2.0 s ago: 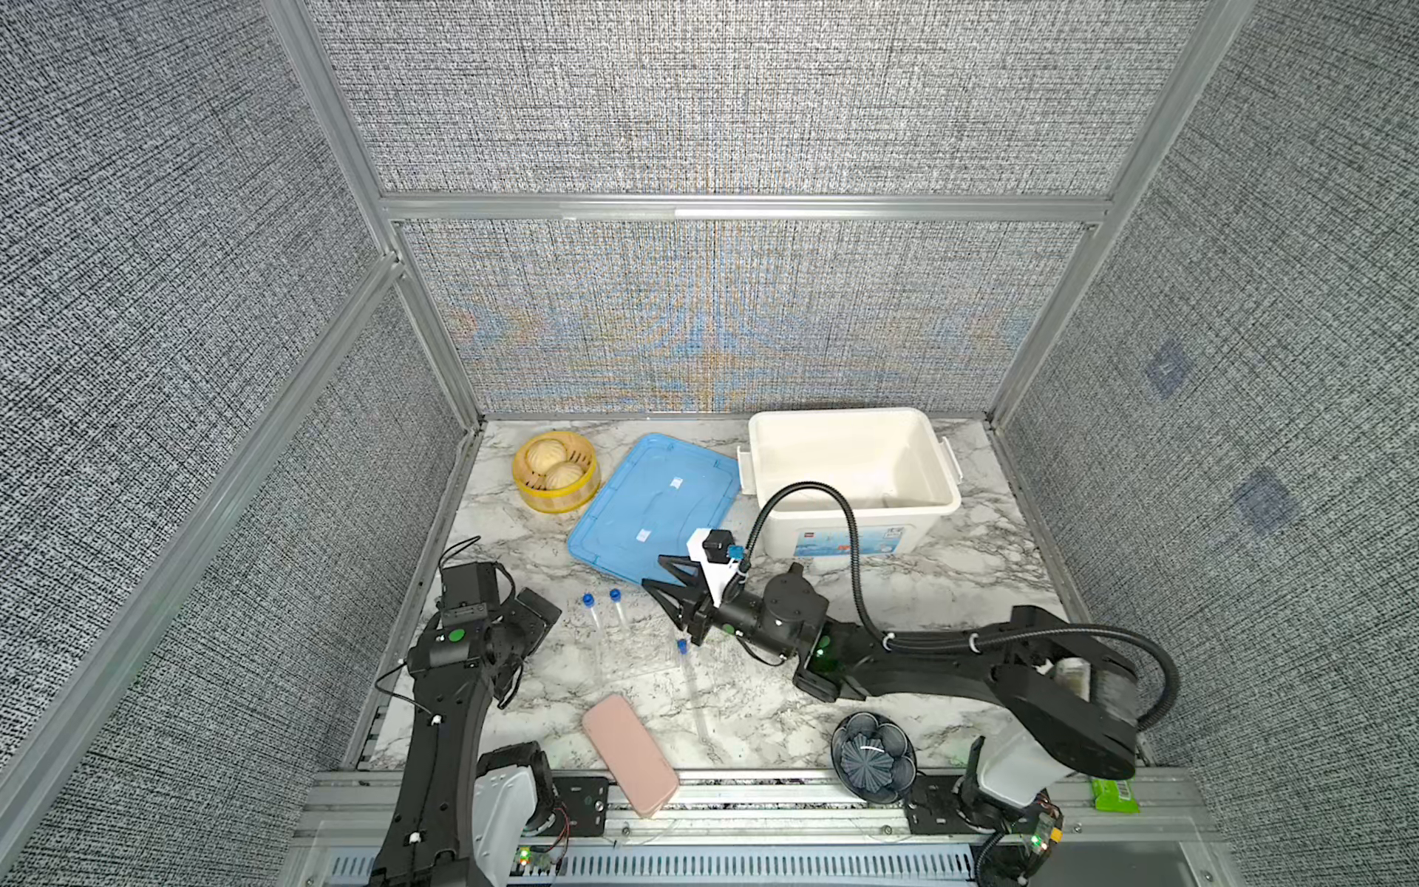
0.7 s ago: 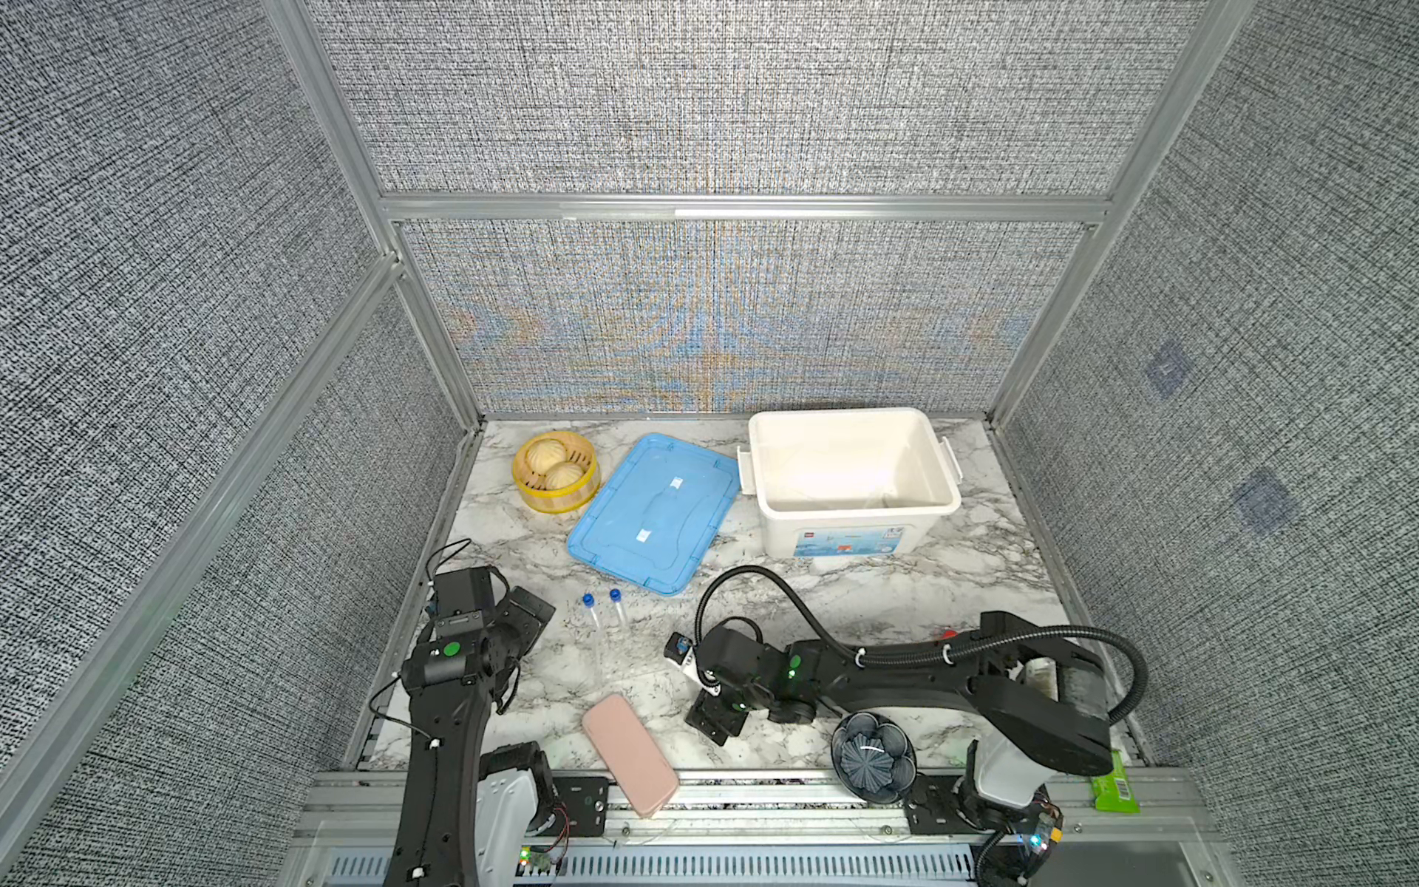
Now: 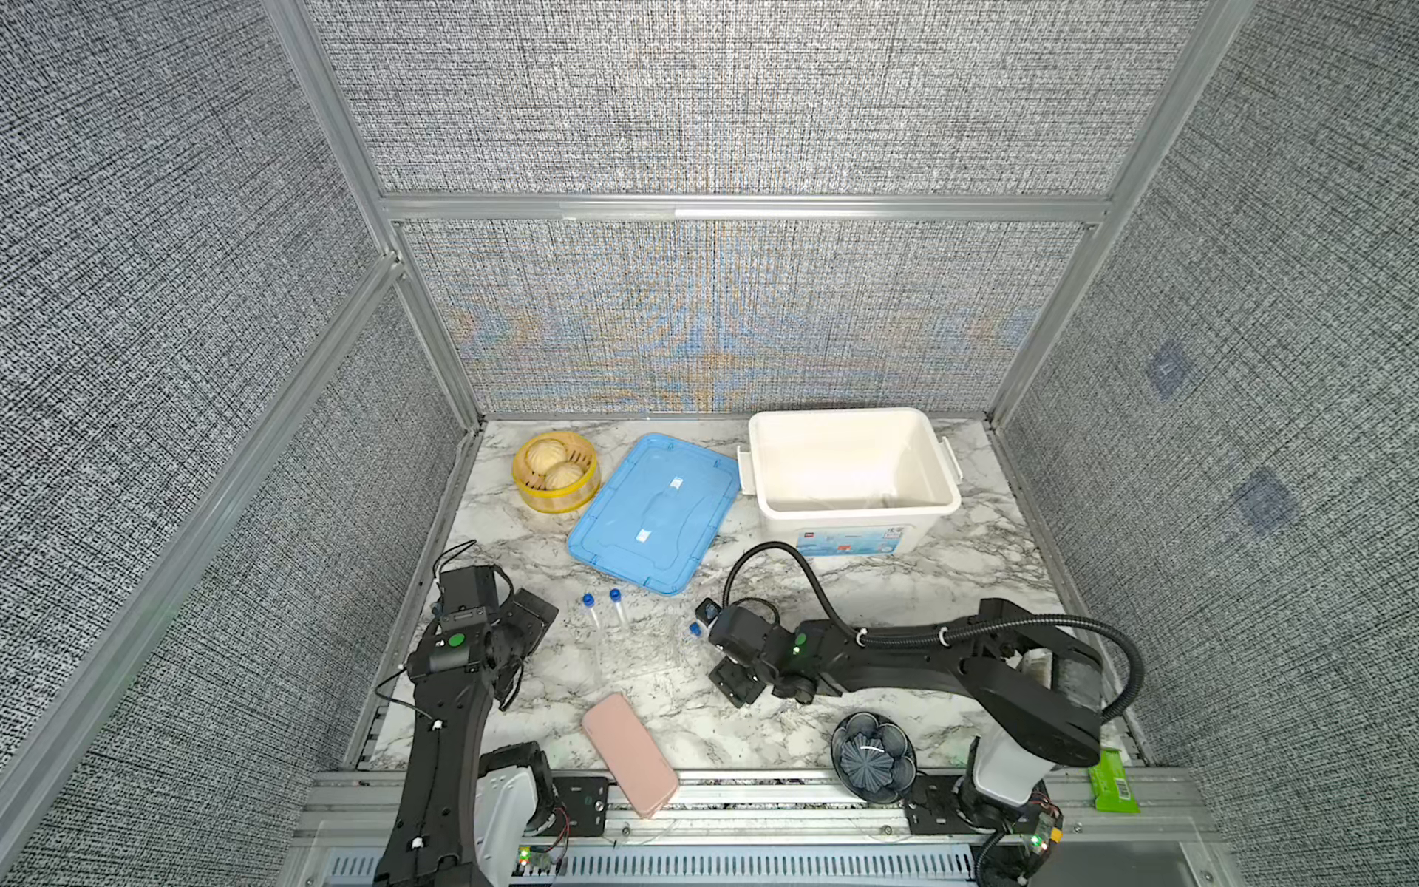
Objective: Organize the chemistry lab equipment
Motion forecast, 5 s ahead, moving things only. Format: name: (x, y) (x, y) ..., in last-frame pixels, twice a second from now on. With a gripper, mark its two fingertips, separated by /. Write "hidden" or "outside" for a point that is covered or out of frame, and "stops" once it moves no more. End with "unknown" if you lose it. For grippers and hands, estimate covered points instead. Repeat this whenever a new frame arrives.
blue-capped test tube: (714, 672) (718, 665) (718, 663) (718, 663) (718, 663) (725, 665) (730, 665) (738, 663) (719, 630) (692, 618) (666, 614)
robot's right gripper: (719, 676)/(749, 641) (700, 645)/(718, 629) (694, 637)/(705, 628) (693, 636)/(704, 627) (694, 630)/(702, 624) (694, 628)/(702, 623) (692, 623)/(701, 618) (703, 620)/(711, 616) (679, 586)/(686, 582) (661, 578)/(666, 574) (645, 578)/(648, 575)

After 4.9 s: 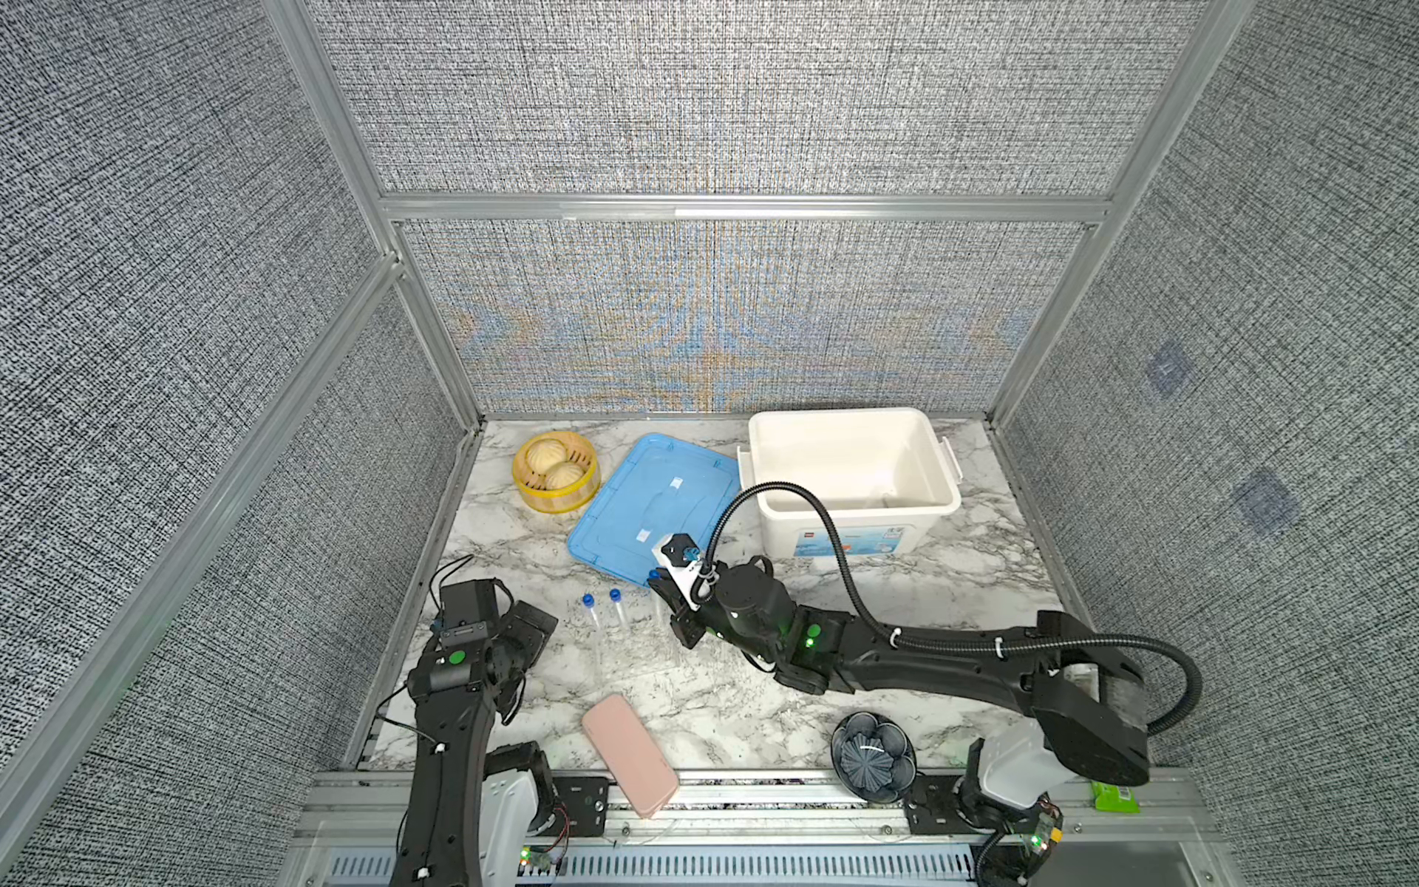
clear test tube rack: (634, 650) (634, 650) (634, 650) (634, 650) (634, 650) (634, 650) (634, 650) (634, 650) (634, 650) (641, 656) (663, 655)
blue-capped test tube: (623, 628) (623, 628) (623, 628) (623, 628) (623, 628) (623, 628) (623, 628) (623, 628) (623, 628) (630, 639) (657, 635)
blue-capped test tube: (599, 632) (599, 632) (599, 632) (599, 632) (599, 632) (599, 632) (599, 632) (599, 632) (599, 632) (607, 652) (633, 644)
robot's right gripper: (650, 580)/(654, 577) (633, 579)/(636, 576) (639, 582)/(642, 579) (637, 590)/(640, 587) (635, 596)/(643, 587) (638, 593)/(653, 577) (682, 636)/(699, 618) (666, 648)/(683, 637) (673, 643)/(686, 638) (680, 642)/(689, 639) (708, 644)/(716, 642)

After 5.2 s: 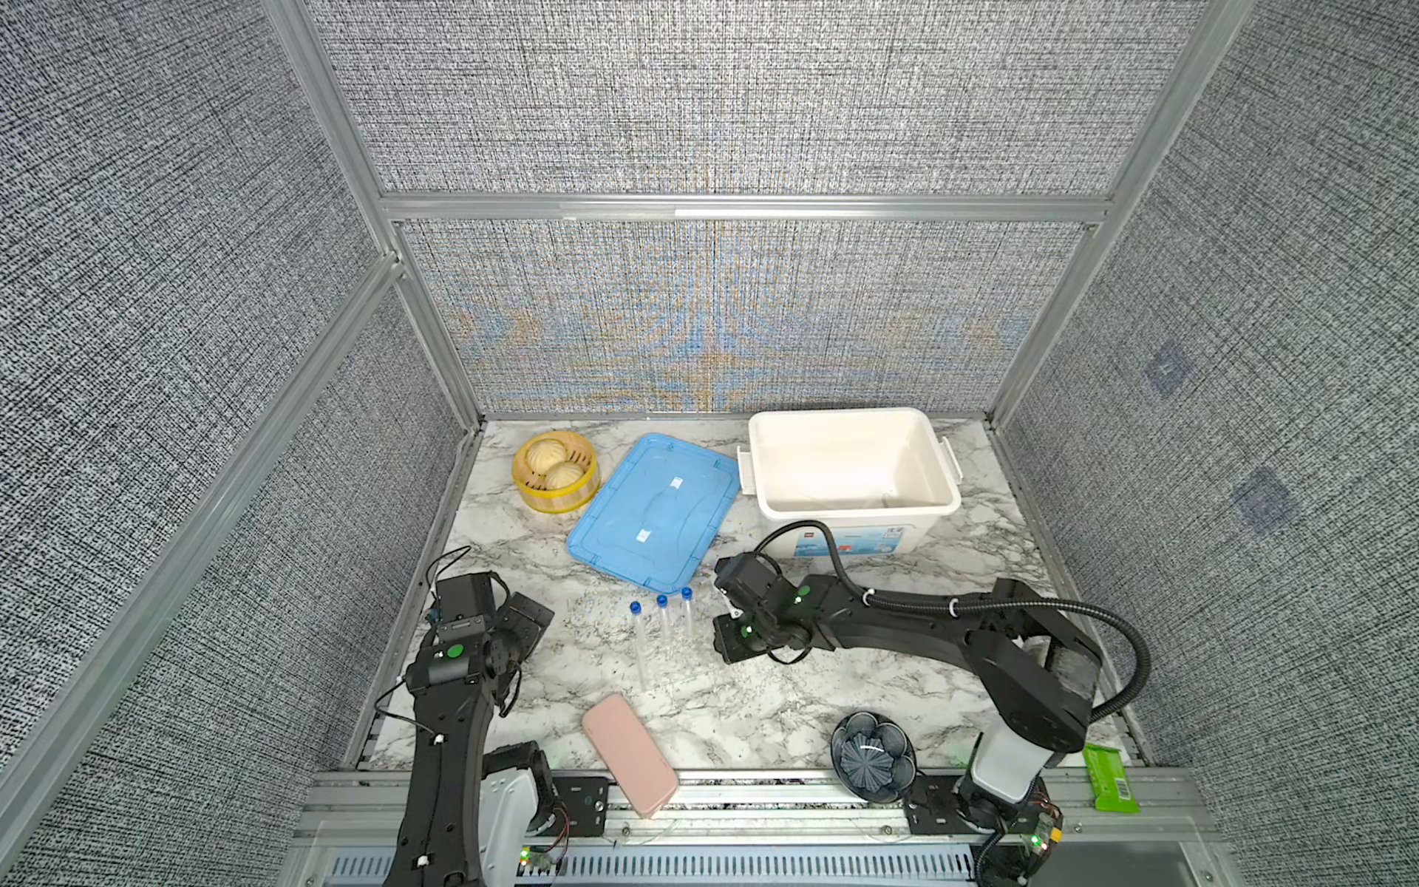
clear test tube rack: (672, 654) (709, 656) (716, 677) (718, 685) (718, 685) (718, 685) (719, 687) (726, 688) (752, 678) (771, 664) (770, 661)
blue-capped test tube: (689, 630) (730, 614) (725, 643) (723, 654) (723, 654) (723, 654) (723, 656) (730, 658) (767, 652) (791, 643) (790, 641)
blue-capped test tube: (667, 634) (716, 619) (715, 665) (714, 683) (714, 683) (714, 683) (714, 684) (719, 682) (746, 665) (766, 644) (763, 641)
blue-capped test tube: (643, 641) (705, 621) (707, 683) (707, 707) (707, 707) (707, 707) (707, 707) (711, 703) (729, 679) (746, 650) (741, 644)
robot's right gripper: (718, 646)/(726, 644) (754, 658)/(762, 655) (759, 655)/(767, 653) (755, 646)/(767, 640) (738, 650)/(749, 641) (742, 659)/(752, 650) (737, 658)/(747, 649) (746, 653)/(751, 649) (784, 658)/(792, 655) (807, 655)/(813, 655) (805, 657)/(819, 660)

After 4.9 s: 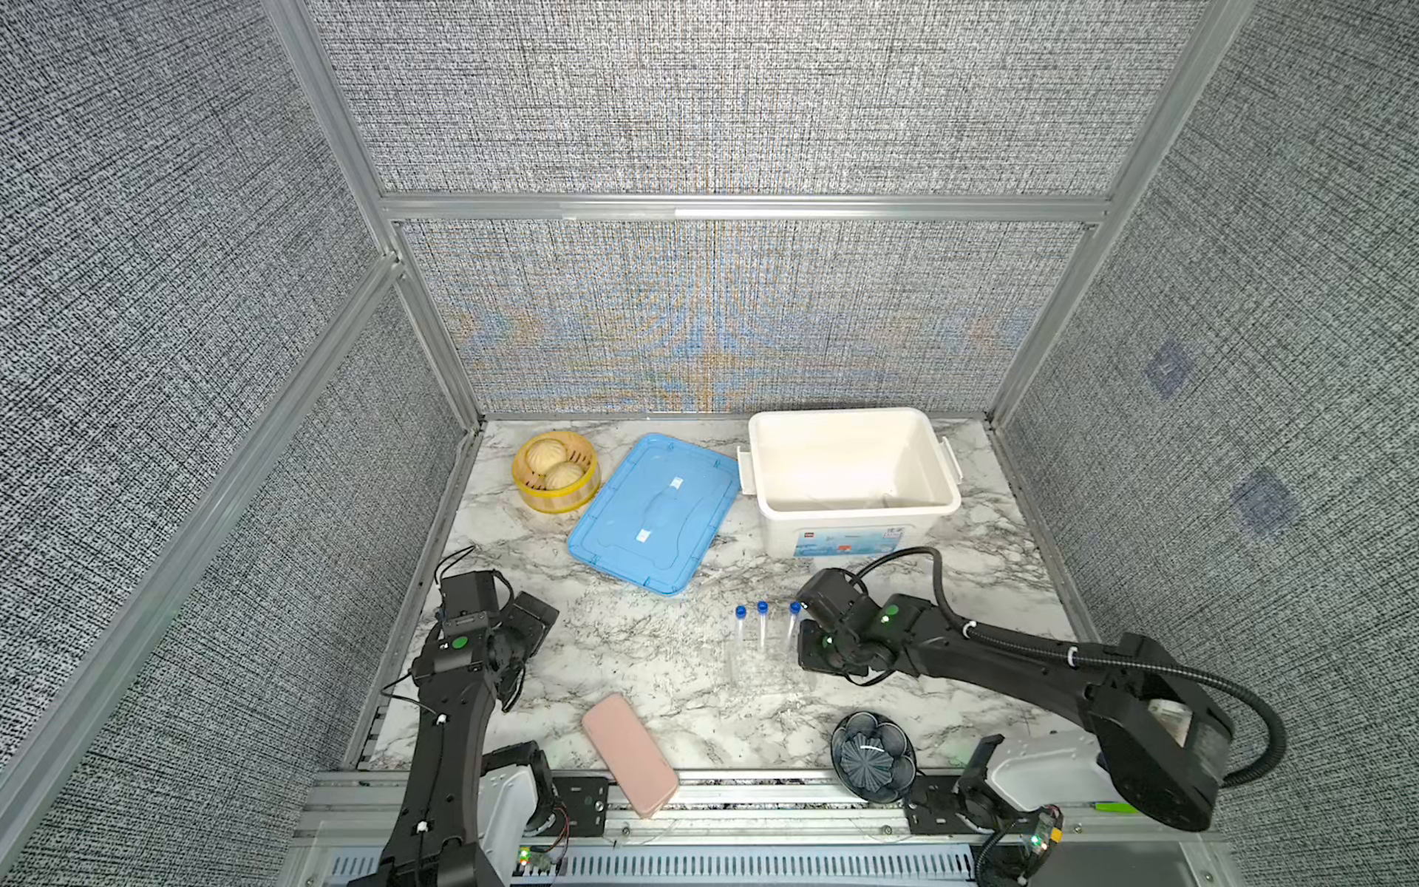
robot's left gripper: (516, 669)/(548, 614) (529, 649)/(557, 596) (522, 622)/(558, 585) stops
robot's right gripper: (801, 655)/(812, 657) (820, 638)/(841, 640) (786, 574)/(816, 560) (757, 594)/(782, 574) (762, 608)/(785, 586) (772, 613)/(795, 591) (770, 607)/(794, 585) (774, 605)/(798, 582) (772, 601)/(796, 578) (759, 506)/(810, 481) (792, 489)/(845, 474)

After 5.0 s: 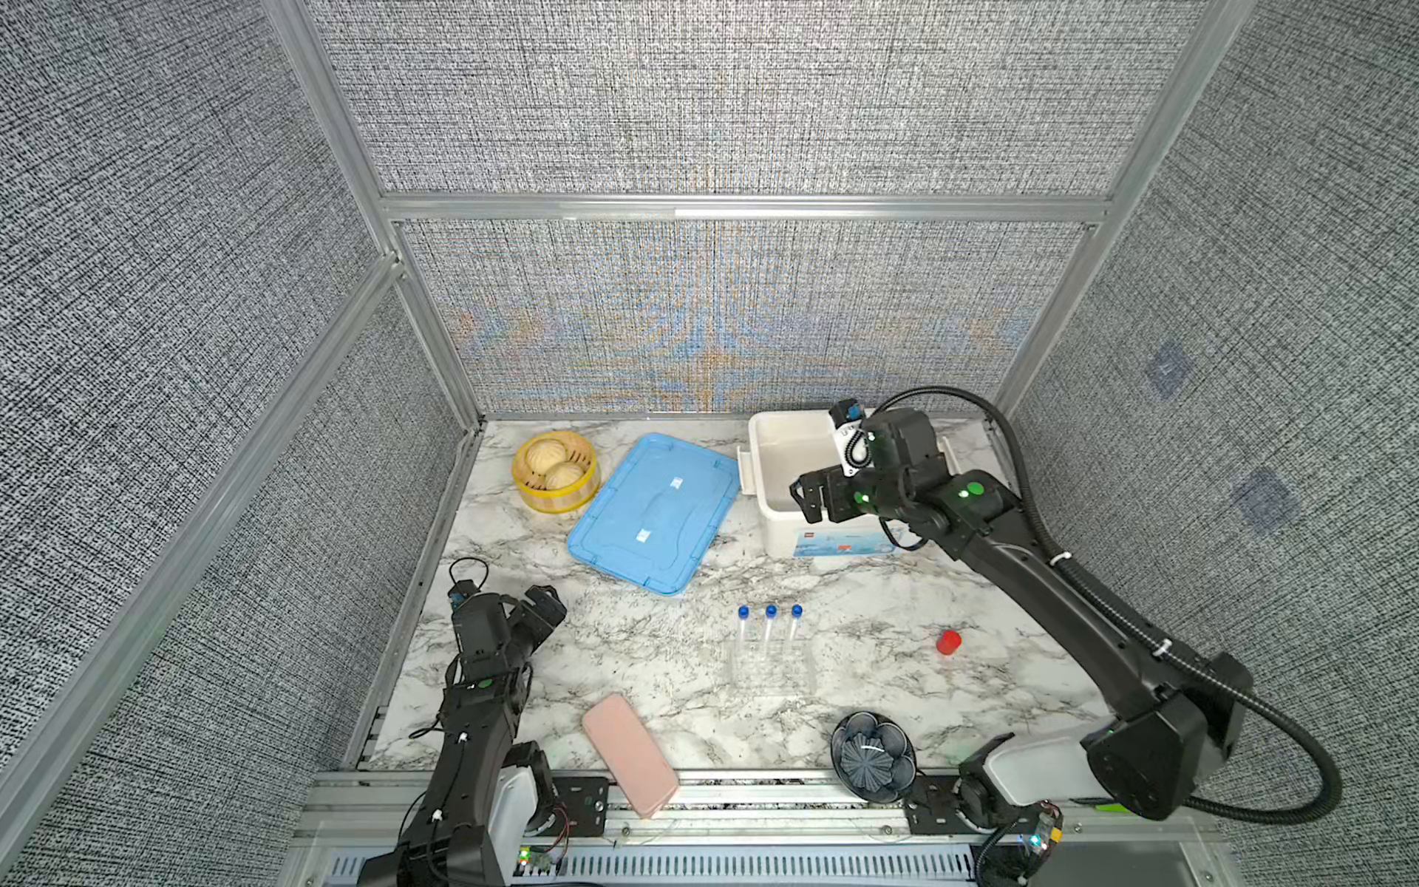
white plastic bin: (849, 479) (849, 479) (849, 479) (849, 479) (842, 476) (824, 472) (812, 470) stops
robot's left gripper: (516, 627)/(552, 590) (521, 601)/(558, 567) (535, 597)/(575, 568) (530, 602)/(571, 573) (529, 608)/(570, 578) (528, 605)/(570, 574) (528, 600)/(567, 565) (519, 603)/(558, 564) (500, 616)/(544, 571) (497, 634)/(541, 586) (499, 643)/(541, 593)
robot's right gripper: (792, 489)/(845, 474) (862, 485)/(917, 501) (900, 467)/(958, 482) (919, 458)/(963, 462) (919, 468)/(944, 469) (897, 478)/(917, 477) (898, 475)/(920, 473) (843, 455)/(873, 446) (708, 515)/(729, 494) (636, 583)/(648, 557) (626, 597)/(637, 576)

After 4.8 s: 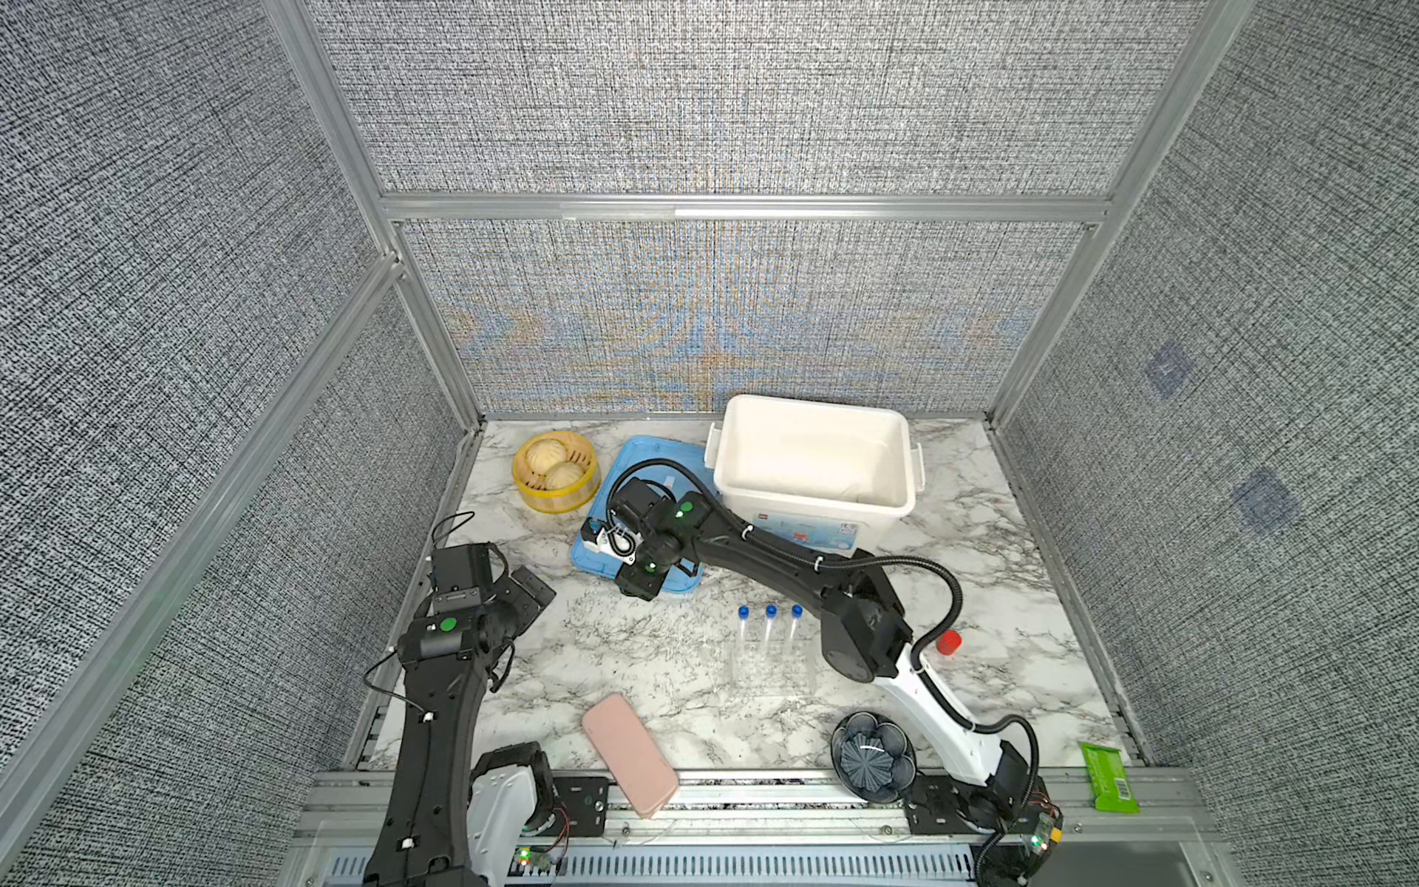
robot's left gripper: (498, 639)/(540, 589) (499, 640)/(540, 589) (504, 636)/(543, 584) (514, 633)/(549, 580) (505, 639)/(534, 584) (508, 640)/(533, 586) (513, 636)/(537, 583) (515, 636)/(537, 582) (525, 628)/(546, 575) (541, 614)/(558, 566) (538, 611)/(552, 570)
robot's right gripper: (625, 591)/(638, 566) (629, 587)/(632, 583) (622, 584)/(622, 583) (611, 575)/(612, 574) (622, 605)/(626, 595) (626, 607)/(626, 605) (618, 595)/(623, 579) (624, 602)/(630, 588) (622, 591)/(623, 590) (612, 581)/(613, 580) (622, 597)/(629, 584)

